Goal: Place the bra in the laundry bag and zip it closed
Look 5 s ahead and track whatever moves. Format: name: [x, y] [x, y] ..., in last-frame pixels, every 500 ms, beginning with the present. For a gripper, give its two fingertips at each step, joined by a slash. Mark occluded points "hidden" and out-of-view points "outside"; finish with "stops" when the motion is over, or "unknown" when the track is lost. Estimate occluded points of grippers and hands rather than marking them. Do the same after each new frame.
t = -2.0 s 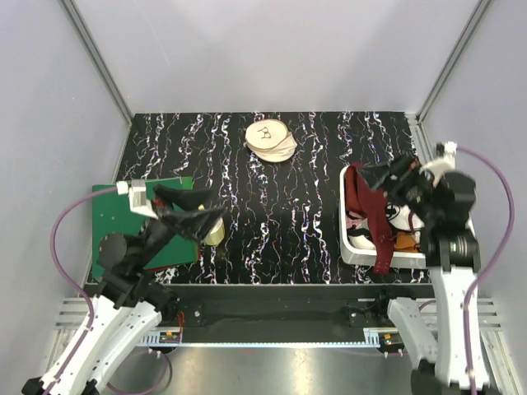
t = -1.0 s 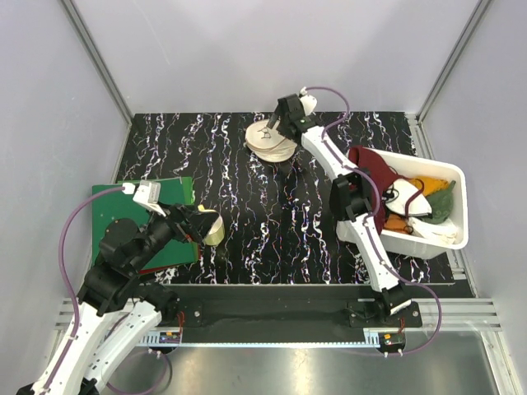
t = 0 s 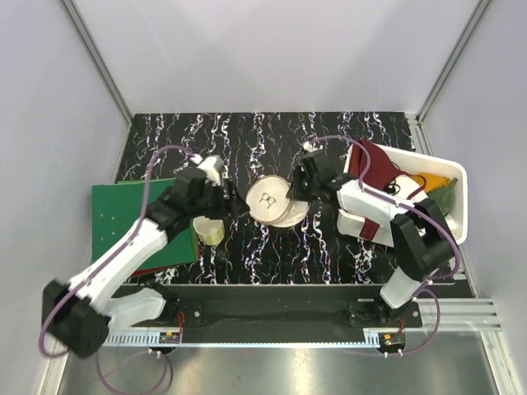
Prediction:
cream round mesh laundry bag: [277, 202] [278, 207] [278, 207] [277, 206] [276, 205] [275, 204] [265, 201] [253, 203] stops
robot's left gripper: [231, 209]/[249, 208] [264, 208]/[283, 211] [269, 213]/[286, 219] [276, 214]/[288, 218] [280, 210]/[280, 210] [275, 197]/[275, 197] [244, 183]/[244, 183] [195, 183]/[216, 172] [234, 185]/[253, 184] [280, 213]/[297, 219] [282, 206]/[300, 214]
robot's right gripper: [288, 195]/[292, 196] [288, 207]/[297, 208] [294, 214]/[297, 215] [294, 216]/[297, 216] [291, 216]/[300, 218] [285, 207]/[299, 211] [291, 210]/[291, 210] [286, 195]/[310, 198] [359, 159]/[384, 168] [365, 176]/[390, 183] [361, 175]/[375, 178]

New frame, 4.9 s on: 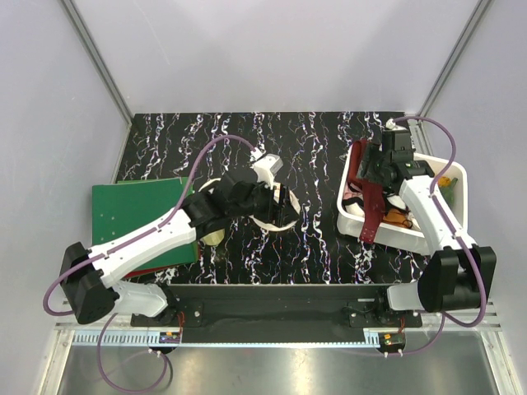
dark red bra: [369, 184] [371, 179] [372, 178] [371, 178] [367, 163] [318, 125] [279, 144] [289, 147] [306, 140] [289, 160] [276, 167]
robot's left gripper: [281, 208]/[299, 216] [284, 200]/[302, 208] [284, 196]/[300, 202] [277, 201]/[293, 207] [270, 190]/[291, 199] [244, 150]/[267, 164] [231, 132]/[257, 149] [233, 134]/[257, 136] [230, 139]/[250, 131] [222, 154]/[239, 139] [220, 149]/[237, 134]
robot's right gripper: [360, 174]/[379, 179] [373, 168]/[373, 168] [372, 138]/[392, 144] [368, 155]/[379, 158] [374, 143]/[374, 143] [331, 69]/[331, 69] [280, 117]/[280, 117] [286, 111]/[286, 111] [301, 113]/[301, 113] [280, 154]/[280, 154] [245, 142]/[260, 138]

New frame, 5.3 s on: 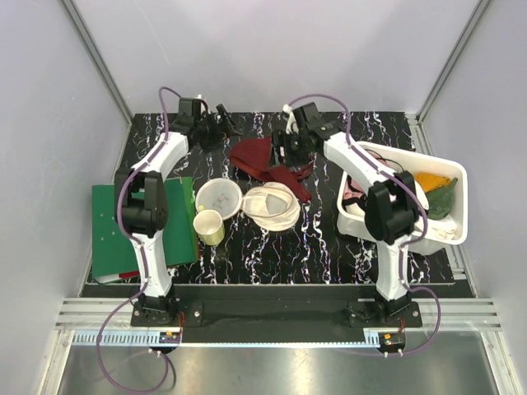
dark red bra: [268, 166] [268, 166] [268, 166] [269, 165] [266, 146] [265, 120] [271, 115] [274, 120] [275, 125] [274, 130] [282, 139]
robot's left gripper: [222, 145]/[240, 133] [225, 155]/[244, 144] [231, 158]/[248, 147] [240, 154]/[242, 153] [242, 123]/[243, 123] [248, 109]/[249, 109] [254, 100]/[254, 100] [258, 111]/[259, 111] [262, 121]/[262, 120] [259, 134]/[262, 131] [245, 134]/[268, 137]
robot's right gripper: [269, 167]/[285, 166] [282, 198]/[296, 199] [277, 178]/[295, 182] [280, 157]/[299, 165] [281, 145]/[298, 149] [276, 144]/[290, 149] [268, 140]/[279, 149] [267, 132]/[276, 140] [267, 136]/[274, 139] [271, 141]/[271, 141] [279, 146]/[279, 146]

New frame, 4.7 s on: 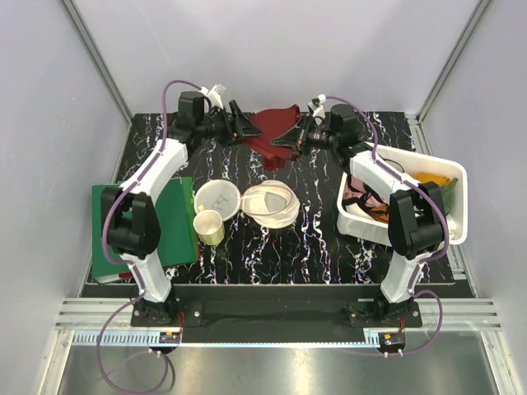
dark red bra: [274, 134] [288, 143] [293, 149] [291, 151] [289, 151] [289, 151] [289, 155] [281, 156] [274, 153] [272, 158] [271, 160]
robot's left gripper: [249, 139]/[261, 132] [254, 151]/[276, 165] [272, 163]/[283, 180] [283, 163]/[292, 180] [283, 157]/[292, 175] [288, 161]/[291, 166] [287, 160]/[287, 160] [267, 146]/[267, 146] [259, 145]/[259, 145] [252, 149]/[252, 149] [252, 153]/[252, 153]
robot's right gripper: [272, 144]/[272, 144] [285, 149]/[285, 149] [291, 155]/[291, 155] [287, 158]/[287, 158] [286, 158]/[286, 158] [286, 159]/[286, 159] [285, 152]/[289, 164] [292, 153]/[304, 168] [296, 170]/[309, 160] [299, 168]/[315, 158] [298, 173]/[308, 166]

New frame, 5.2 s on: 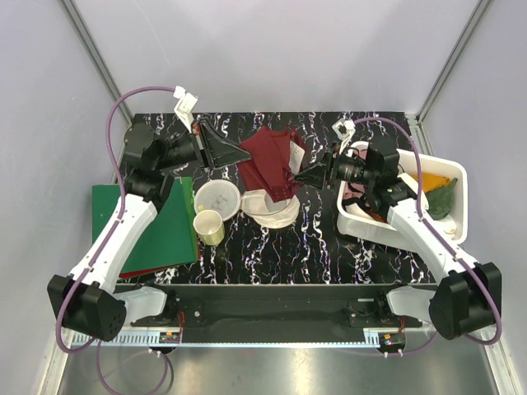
dark red bra: [272, 161] [270, 159] [274, 161] [287, 171] [293, 177] [294, 180] [298, 182] [297, 181] [286, 179] stops
robot's left gripper: [251, 153]/[251, 153] [246, 150]/[246, 150] [254, 148]/[254, 148] [274, 156]/[274, 156] [281, 157]/[281, 157] [286, 160]/[286, 160] [287, 165]/[287, 165] [287, 162]/[287, 162] [267, 163]/[267, 163] stops
robot's right gripper: [295, 177]/[300, 171] [299, 176]/[299, 176] [292, 165]/[292, 165] [273, 167]/[273, 167] [273, 167]/[279, 168] [277, 173]/[290, 175] [279, 173]/[301, 175] [293, 182]/[318, 181] [301, 176]/[320, 176] [300, 180]/[312, 179] [299, 184]/[304, 183]

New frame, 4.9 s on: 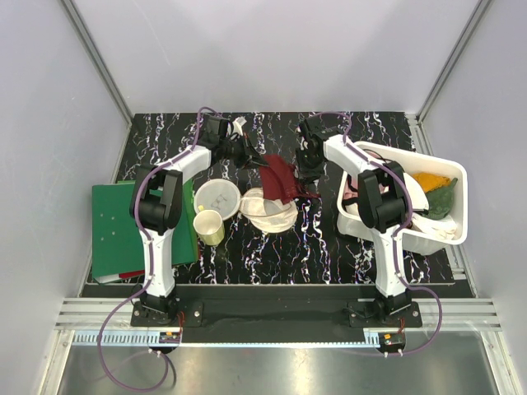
dark red bra: [282, 179] [282, 179] [282, 179] [284, 179] [290, 181] [292, 183] [293, 184] [291, 184] [289, 186] [285, 187] [289, 181]
robot's left gripper: [267, 165]/[267, 165] [267, 165]/[267, 165] [268, 165]/[268, 165] [270, 166]/[270, 166] [282, 166]/[282, 166] [283, 165]/[283, 165] [281, 165]/[281, 165] [283, 164]/[283, 164] [279, 163]/[279, 163] [280, 163]/[280, 163] [273, 162]/[279, 151]
robot's right gripper: [300, 183]/[305, 183] [297, 184]/[303, 184] [298, 187]/[298, 187] [305, 172]/[305, 172] [292, 171]/[292, 171] [287, 175]/[294, 175] [277, 179]/[297, 177] [271, 179]/[294, 175] [274, 177]/[293, 174] [279, 176]/[283, 175] [291, 174]/[291, 174]

